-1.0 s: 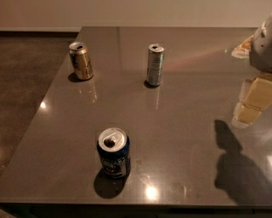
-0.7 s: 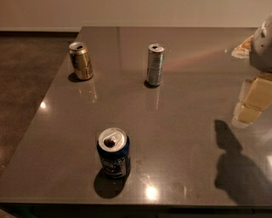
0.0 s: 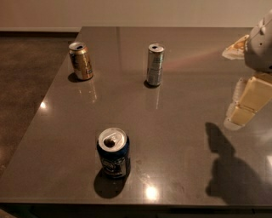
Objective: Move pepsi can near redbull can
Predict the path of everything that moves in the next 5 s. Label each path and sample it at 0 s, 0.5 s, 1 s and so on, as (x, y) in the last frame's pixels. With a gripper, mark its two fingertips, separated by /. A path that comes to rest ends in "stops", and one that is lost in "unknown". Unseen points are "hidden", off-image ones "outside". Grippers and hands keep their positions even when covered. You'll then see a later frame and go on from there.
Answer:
blue pepsi can: (114, 153) (114, 153) (114, 153) (114, 153) (114, 153) (114, 153) (115, 151) (117, 148) (128, 135) (146, 109) (165, 88)
robot gripper: (230, 126)/(224, 54) (204, 143)/(200, 63) (169, 159)/(174, 74) (140, 172)/(152, 84) (116, 183)/(134, 93) (107, 191)/(124, 100) (105, 182)/(119, 109) (107, 164)/(117, 119) (118, 144)/(128, 110) (136, 112)/(147, 84) (154, 89)/(165, 67)

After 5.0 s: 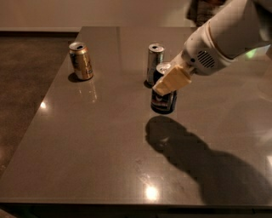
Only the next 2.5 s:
blue pepsi can: (165, 88) (169, 83) (167, 81) (164, 80) (163, 80) (162, 80)
robot gripper: (154, 89)/(165, 67) (159, 82)/(169, 64) (157, 80)/(167, 63) (155, 80)/(164, 63) (153, 81)/(163, 64) (152, 82)/(162, 64)

